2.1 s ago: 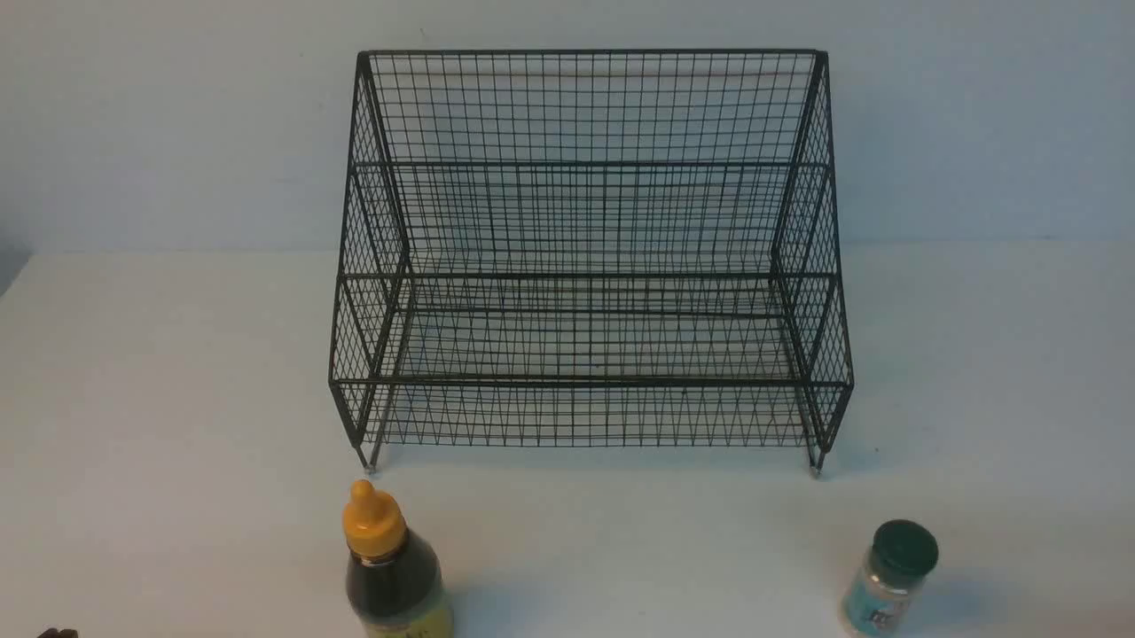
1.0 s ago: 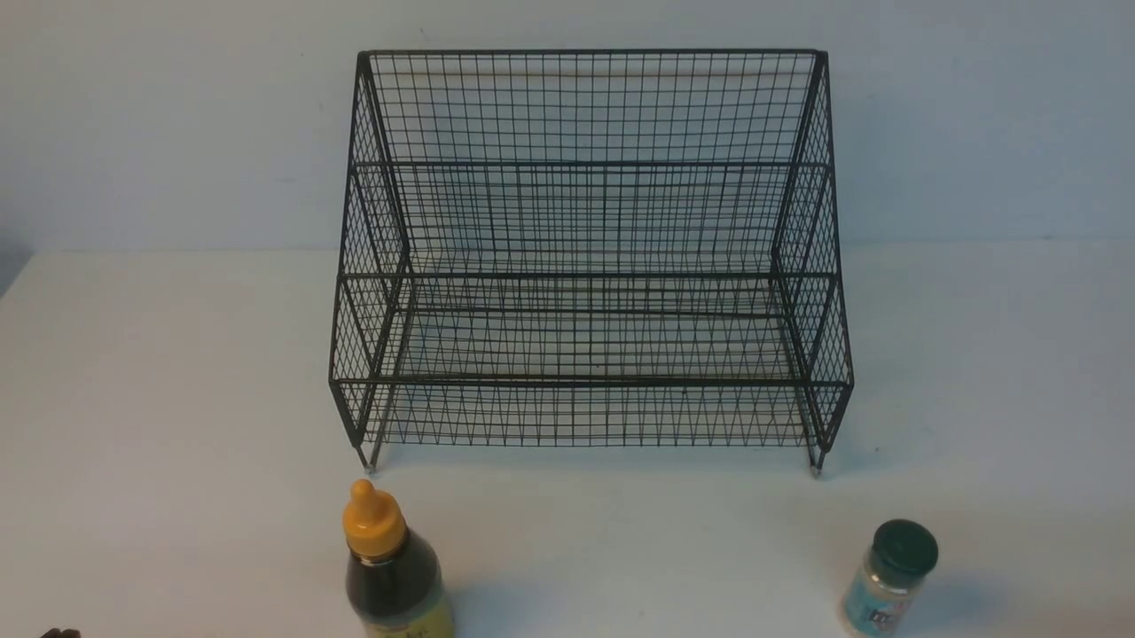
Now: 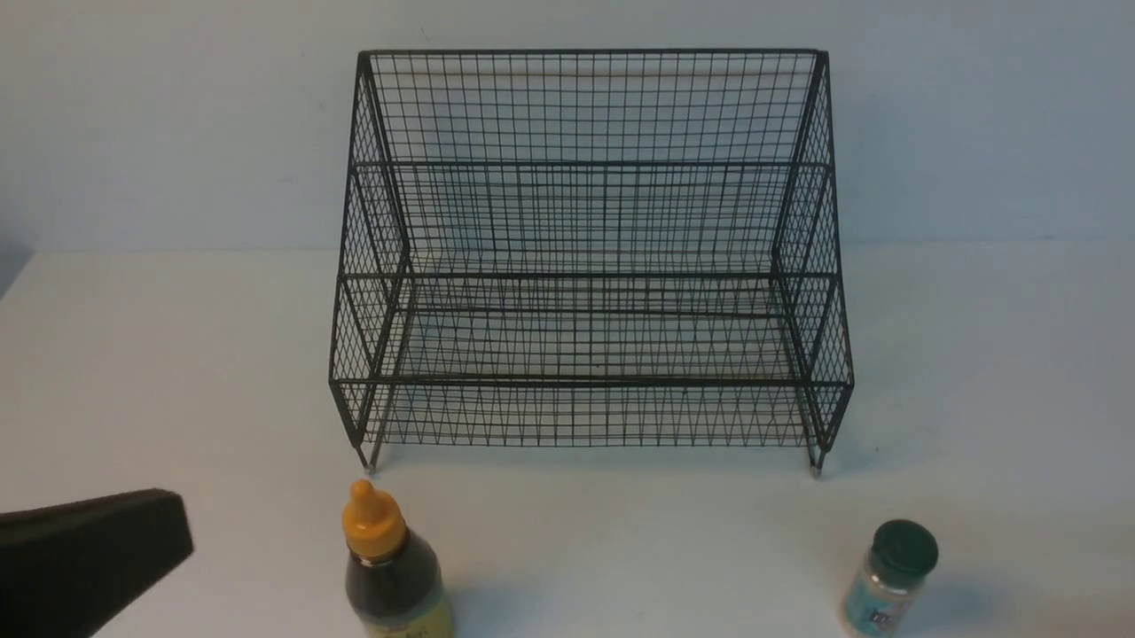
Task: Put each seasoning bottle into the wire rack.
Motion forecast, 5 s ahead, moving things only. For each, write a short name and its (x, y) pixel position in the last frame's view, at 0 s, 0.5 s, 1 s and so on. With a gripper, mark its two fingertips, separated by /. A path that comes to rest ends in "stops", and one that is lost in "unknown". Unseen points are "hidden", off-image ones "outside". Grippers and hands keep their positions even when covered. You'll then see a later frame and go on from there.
dark sauce bottle with orange cap: (394, 576) (394, 576) (394, 576) (391, 577) (384, 581) (377, 585) (379, 524) (387, 419) (396, 315) (397, 288) (392, 308)
robot's left gripper: (173, 522)/(175, 523) (266, 506)/(315, 533) (248, 419)/(310, 436) (330, 491)/(407, 519) (352, 498)/(430, 530) (348, 508)/(394, 531) (362, 406)/(407, 425) (370, 103)/(421, 120) (380, 148)/(426, 162) (381, 177)/(426, 187) (358, 203)/(403, 203)

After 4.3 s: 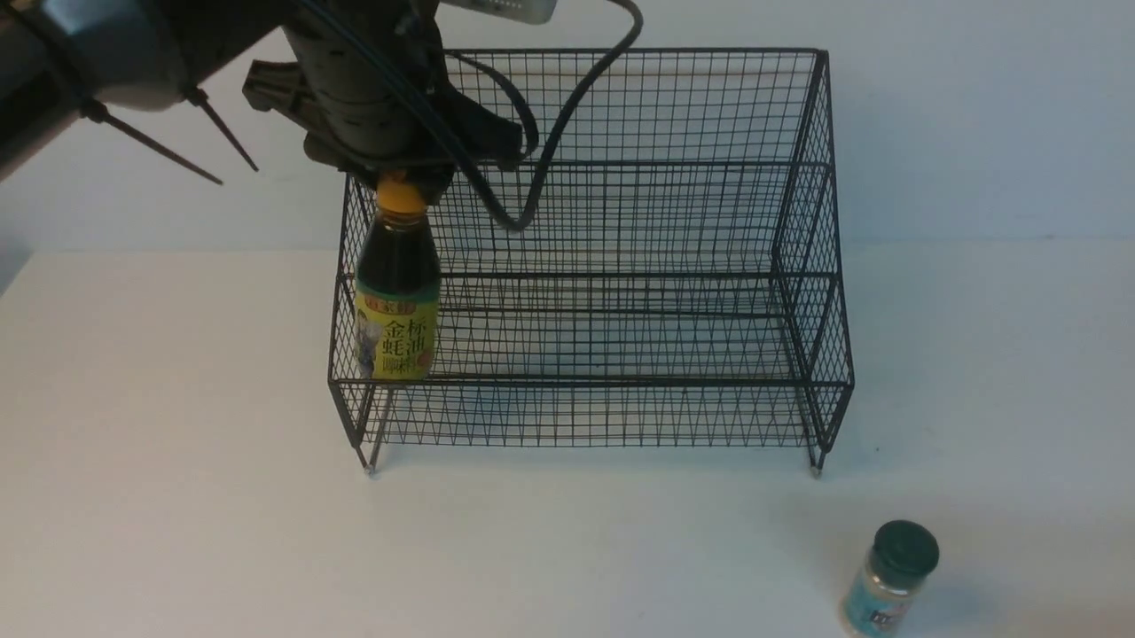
dark sauce bottle with orange cap: (399, 280) (394, 300) (389, 321) (384, 337) stops
robot's left gripper: (390, 174)/(434, 185) (359, 202)/(404, 203) (357, 257)/(400, 259) (357, 259)/(403, 261) (338, 247)/(407, 255) (240, 70)/(312, 85) outside (84, 603)/(84, 603) (146, 636)/(146, 636) (52, 631)/(52, 631) outside

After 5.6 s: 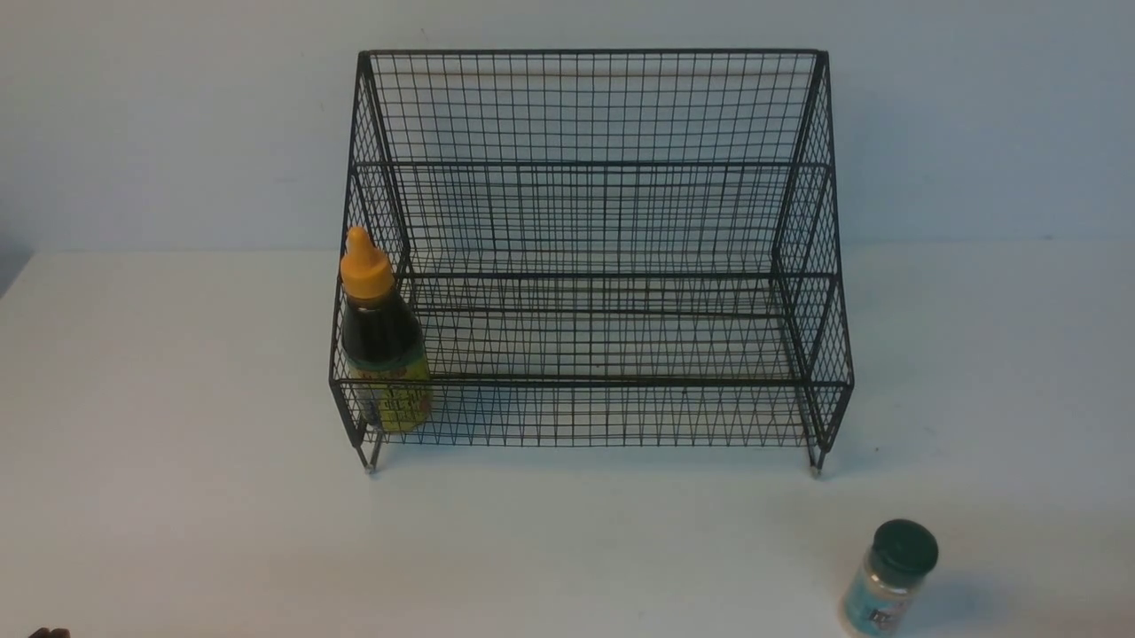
small shaker jar with green lid: (888, 578) (888, 578) (888, 578) (888, 578) (888, 578) (881, 560) (867, 530) (833, 449) (799, 369) (798, 319) (804, 321)
robot's right gripper: outside outside outside (917, 492)/(944, 488) (854, 545)/(940, 525) (848, 567)/(922, 549) (848, 514)/(904, 500) (762, 209)/(821, 198) (750, 273)/(800, 254) (778, 285)/(828, 271) (782, 282)/(832, 273)

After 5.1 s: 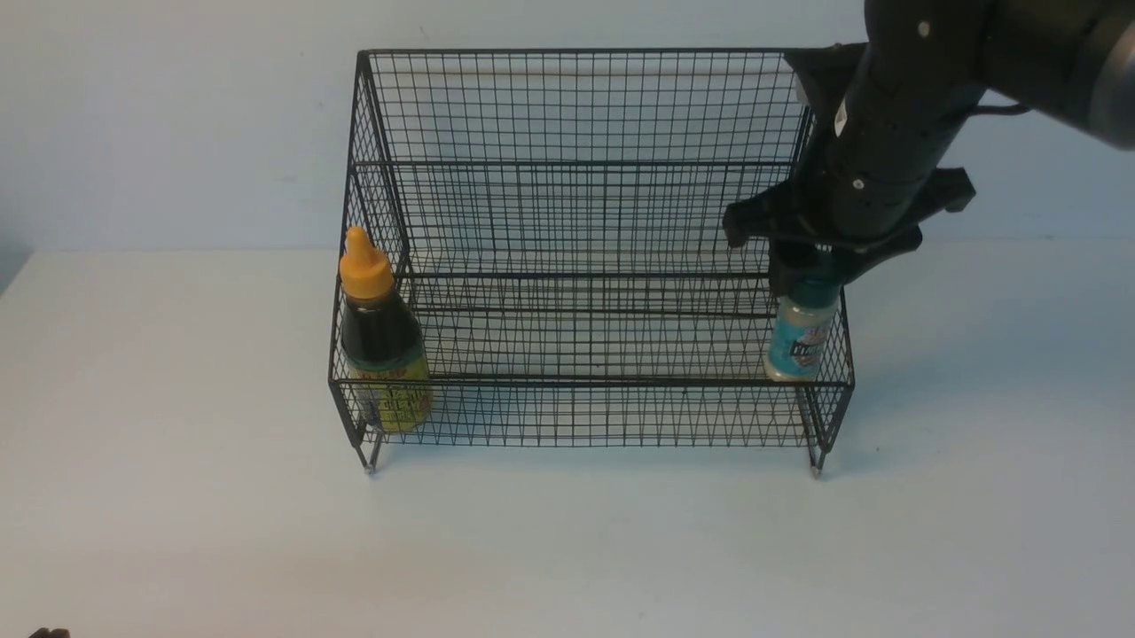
small shaker jar with green lid: (805, 321) (797, 323) (773, 336) (751, 353) stops
robot's right gripper: (782, 282)/(832, 274) (771, 293)/(821, 286) (752, 301)/(812, 292) (735, 300)/(814, 289) (795, 153)/(870, 141) outside outside outside outside outside outside

